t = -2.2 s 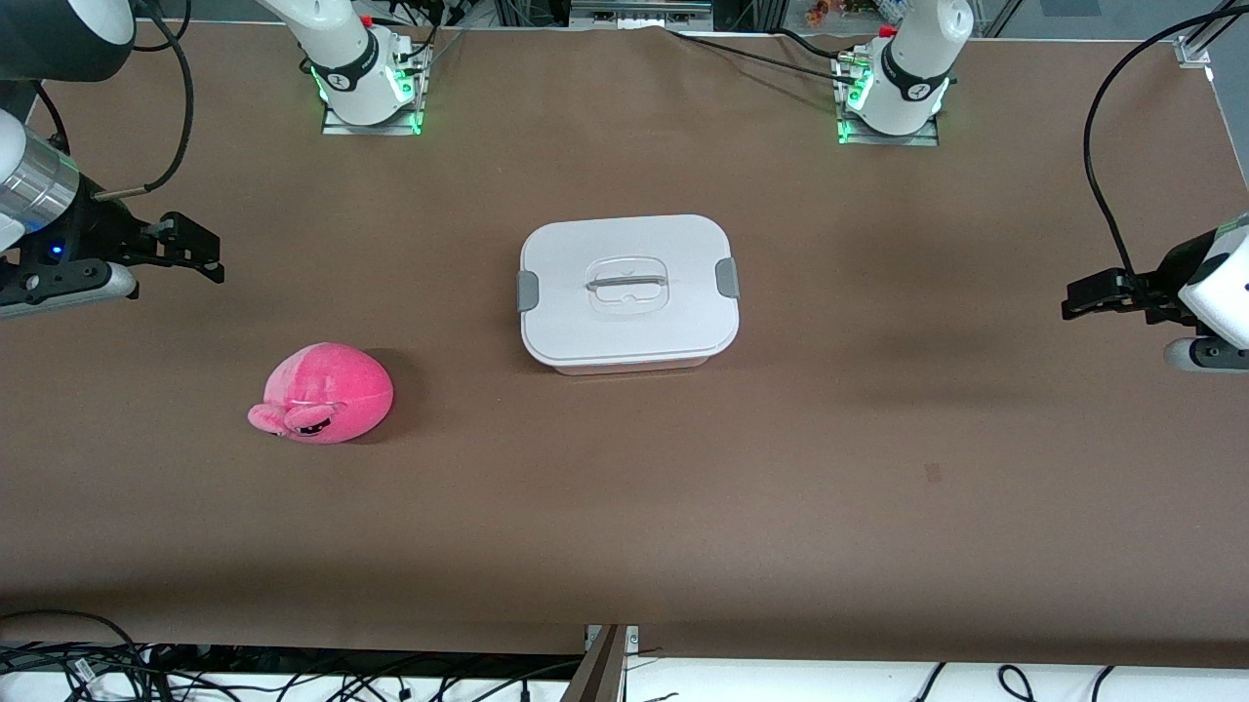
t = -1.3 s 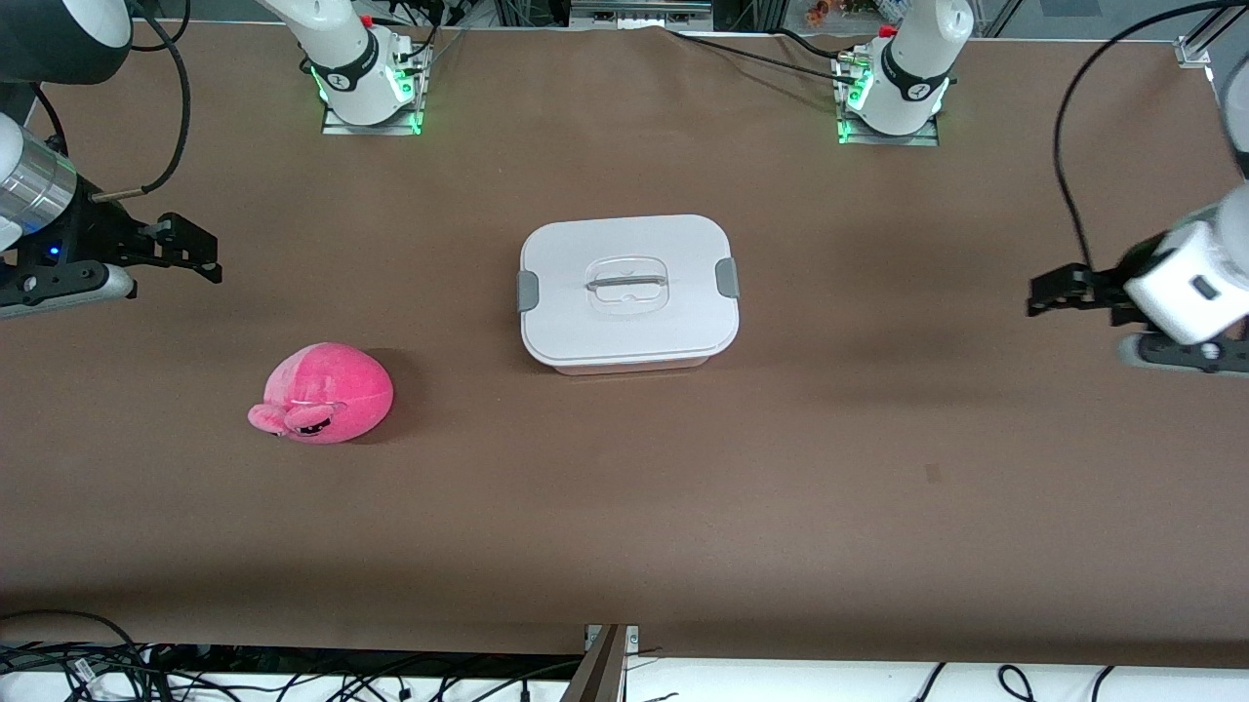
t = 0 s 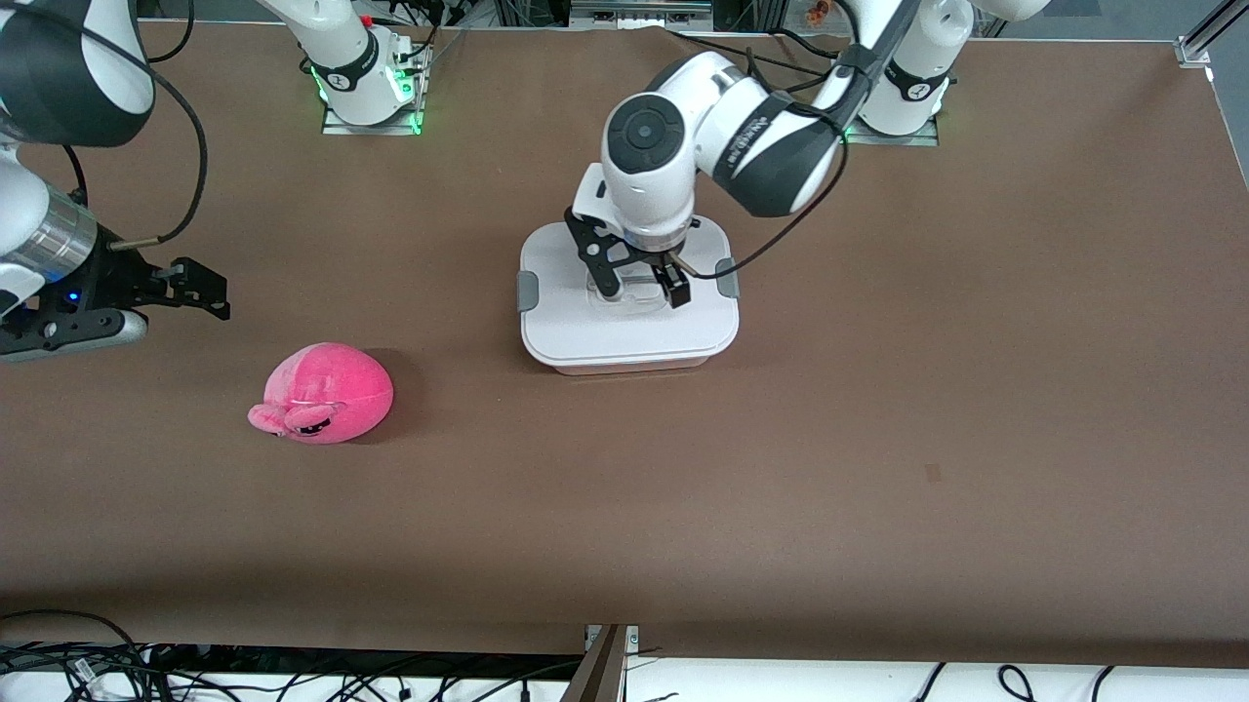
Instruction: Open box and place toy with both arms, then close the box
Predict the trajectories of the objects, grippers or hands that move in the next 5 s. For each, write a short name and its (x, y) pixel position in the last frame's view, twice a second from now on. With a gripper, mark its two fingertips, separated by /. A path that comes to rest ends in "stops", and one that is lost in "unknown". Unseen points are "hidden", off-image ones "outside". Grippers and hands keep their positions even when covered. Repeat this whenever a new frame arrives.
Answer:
white box lid: (628, 289) (628, 289) (628, 289) (628, 289) (628, 289) (627, 290) (666, 281) (809, 311) (946, 350) (987, 351) (1028, 352)
pink plush toy: (324, 394) (324, 394) (324, 394) (324, 394) (325, 394) (330, 392) (336, 389) (368, 377) (422, 350) (477, 327) (532, 304)
robot's left gripper: (645, 242)/(671, 294) (630, 242)/(645, 292) (626, 253)/(639, 303) (630, 258)/(637, 305) (632, 279)/(633, 290) (631, 277)/(631, 281) (653, 255)/(653, 259) (807, 296)/(809, 301) (1004, 346)/(1006, 351) (1055, 346)/(1058, 350) (1075, 345)/(1077, 349)
robot's right gripper: (148, 325)/(223, 313) (149, 329)/(223, 317) (188, 352)/(256, 341) (245, 377)/(305, 368) (278, 381)/(334, 372) (299, 381)/(328, 377) (310, 380)/(316, 379) (334, 366)/(339, 364) (404, 330)/(408, 326) (494, 281)/(495, 276) (544, 252)/(544, 247)

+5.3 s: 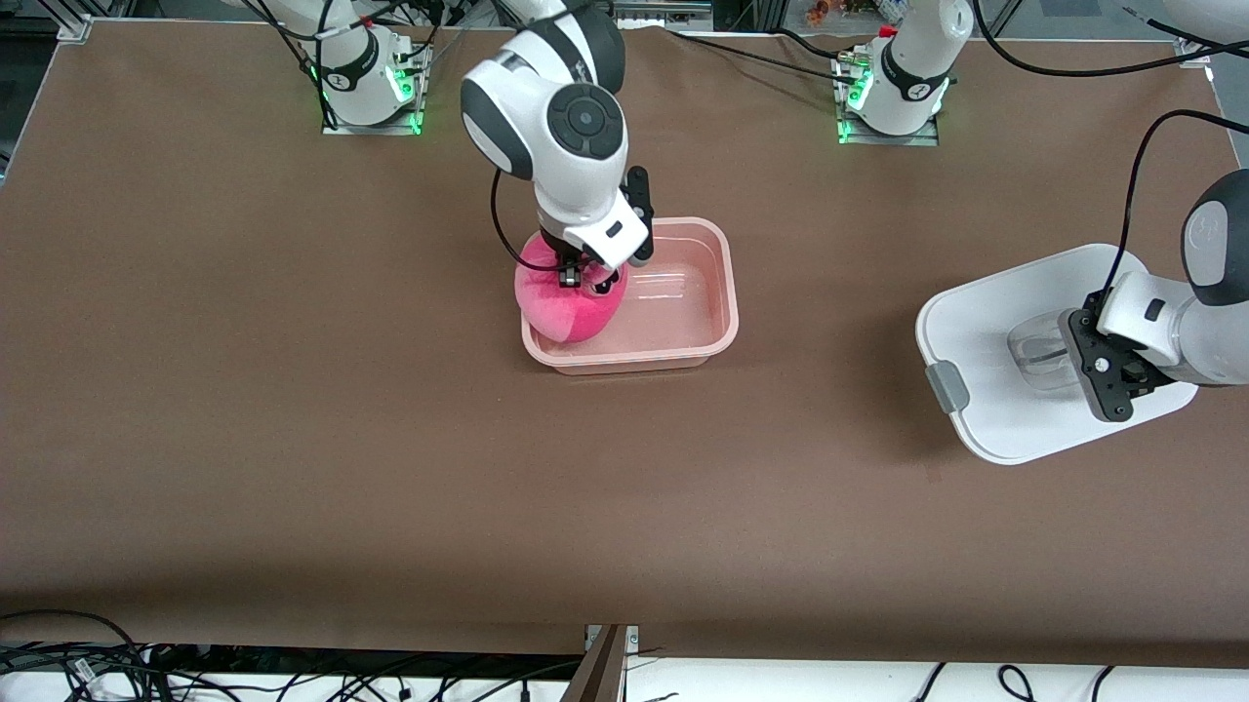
white box lid: (1056, 353) (1050, 354) (1044, 355) (1039, 355) (1028, 355) (1013, 355) (860, 338) (708, 303) (646, 292) (630, 284) (628, 284)
pink plush toy: (570, 289) (582, 300) (599, 308) (628, 308) (643, 307) (646, 306) (646, 306) hidden hidden hidden hidden
robot's left gripper: (1076, 345)/(1078, 349) (1067, 346)/(1069, 350) (1065, 346)/(1067, 350) (1058, 346)/(1060, 351) (1055, 346)/(1056, 351) (1042, 346)/(1044, 351) (871, 332)/(871, 337) (718, 292)/(719, 297) (649, 279)/(649, 283) (635, 271)/(635, 276) (634, 275)/(635, 279)
robot's right gripper: (565, 268)/(565, 263) (581, 296)/(581, 291) (592, 310)/(591, 292) (627, 321)/(634, 272) (573, 352)/(597, 299) (369, 338)/(419, 283) (174, 283)/(246, 241) (147, 224)/(222, 204) (162, 230)/(238, 216) (138, 230)/(218, 220) (136, 231)/(217, 221)

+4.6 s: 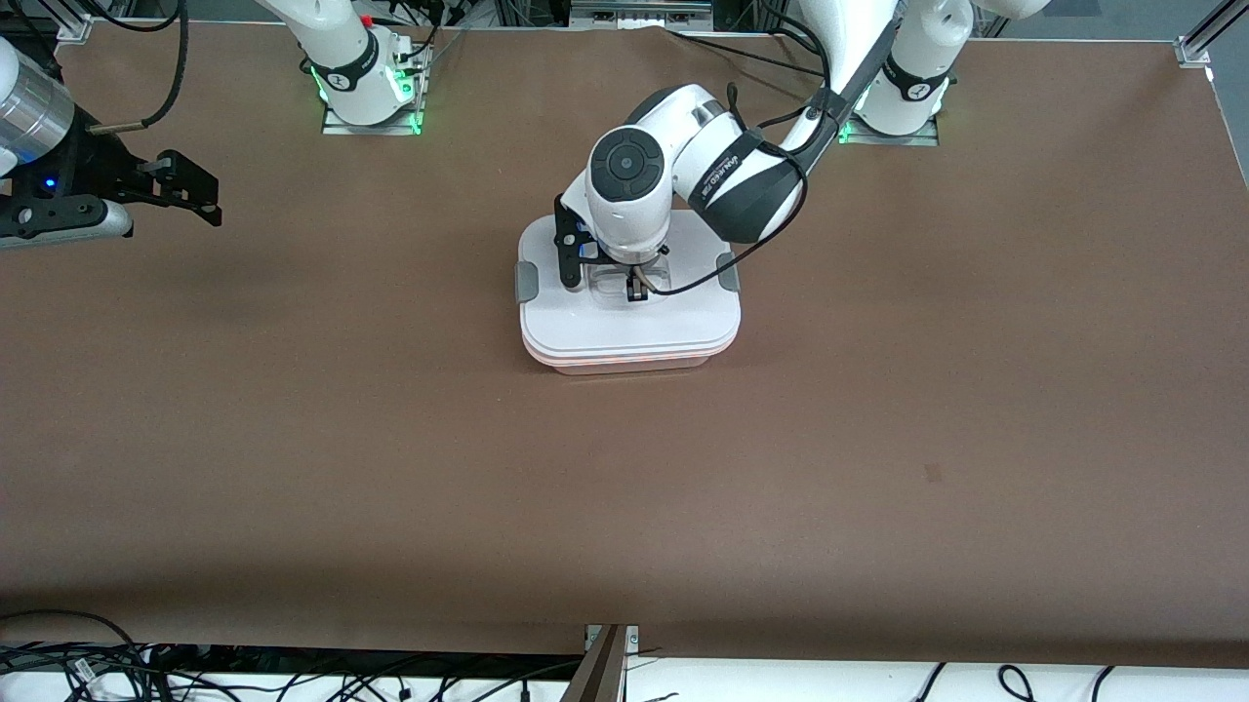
robot's left gripper: (634, 271)/(635, 276) (634, 276)/(634, 280) (632, 278)/(632, 282) (630, 280)/(631, 284) (630, 282)/(630, 286) (629, 282)/(630, 288) (643, 275)/(653, 324) (832, 368)/(876, 421) (957, 390)/(1014, 433) (1081, 350)/(1162, 374) (1070, 282)/(1147, 281)

